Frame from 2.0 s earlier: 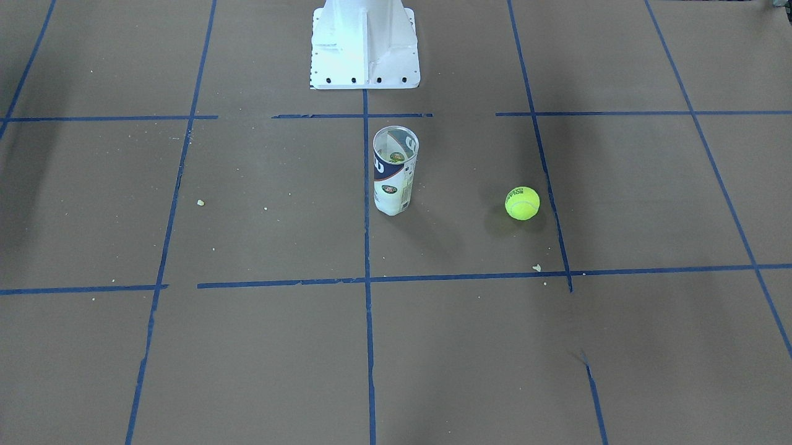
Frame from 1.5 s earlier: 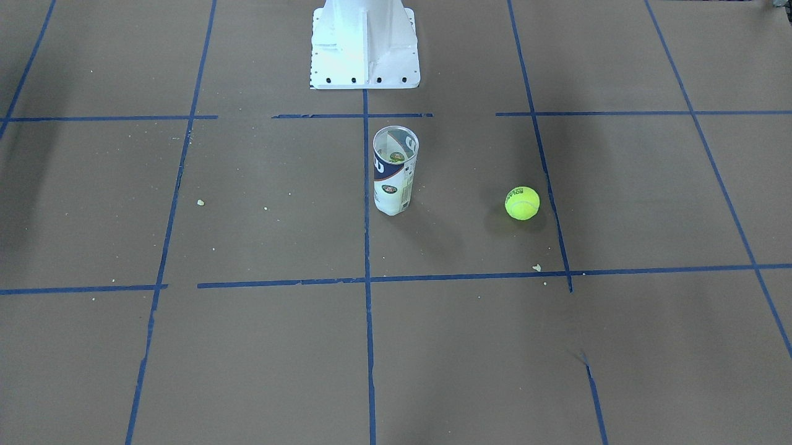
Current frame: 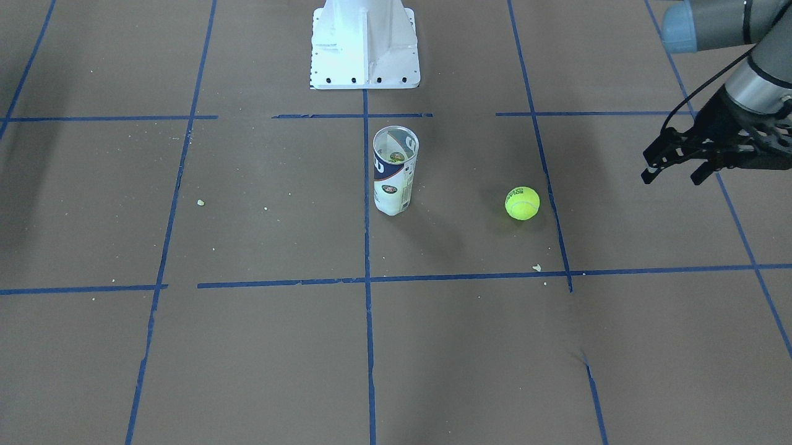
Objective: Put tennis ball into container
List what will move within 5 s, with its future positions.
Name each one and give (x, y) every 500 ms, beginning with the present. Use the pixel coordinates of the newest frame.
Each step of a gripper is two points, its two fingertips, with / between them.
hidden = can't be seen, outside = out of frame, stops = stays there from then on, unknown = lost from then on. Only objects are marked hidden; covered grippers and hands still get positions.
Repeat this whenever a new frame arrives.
yellow tennis ball: (522, 203) (522, 203) (522, 203) (522, 203) (522, 203) (522, 203) (523, 202) (525, 199) (537, 183) (523, 155) (482, 135)
robot's left gripper: (694, 182)/(648, 180) (606, 185)/(564, 185) (556, 198)/(516, 201) (544, 197)/(504, 200) (541, 198)/(502, 201) (538, 201)/(500, 205) (537, 203)/(500, 206) (536, 200)/(509, 202) (555, 175)/(524, 178) (531, 141)/(496, 145) (475, 132)/(440, 139)

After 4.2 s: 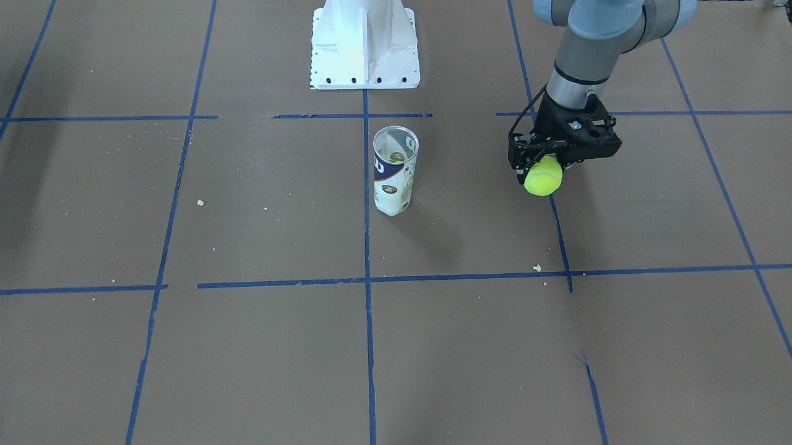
yellow tennis ball: (542, 176) (508, 137) (460, 136) (410, 138) (404, 145) (399, 152) stops
robot's left gripper: (551, 159)/(518, 163) (508, 132)/(474, 137) (449, 133)/(415, 141) (425, 135)/(391, 143) (419, 133)/(386, 142) (423, 131)/(380, 141) (430, 128)/(380, 139) (500, 149)/(446, 151) (658, 195)/(600, 188) outside/(755, 184) outside

